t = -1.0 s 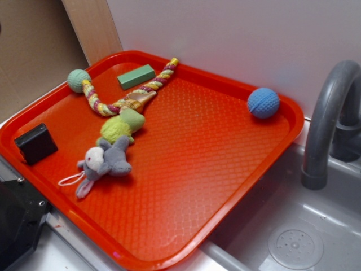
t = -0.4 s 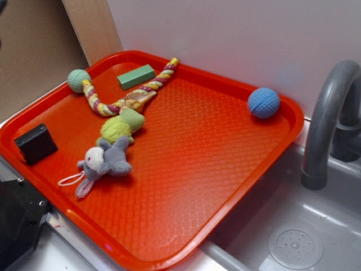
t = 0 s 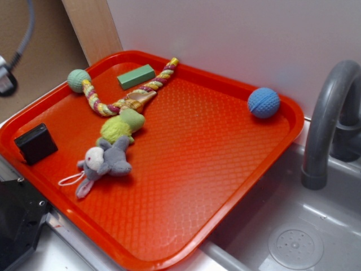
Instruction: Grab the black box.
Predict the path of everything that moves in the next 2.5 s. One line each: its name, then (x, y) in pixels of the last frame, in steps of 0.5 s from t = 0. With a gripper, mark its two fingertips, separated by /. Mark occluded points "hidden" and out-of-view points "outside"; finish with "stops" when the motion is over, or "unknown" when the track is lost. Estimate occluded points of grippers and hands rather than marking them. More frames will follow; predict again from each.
black box: (36, 144) (36, 144) (36, 144) (36, 144) (37, 145) (29, 137)
gripper: outside (14, 126)/(31, 113) (20, 142)/(37, 129) (21, 144)/(38, 132) (29, 155)/(45, 141) (21, 147)/(37, 133)

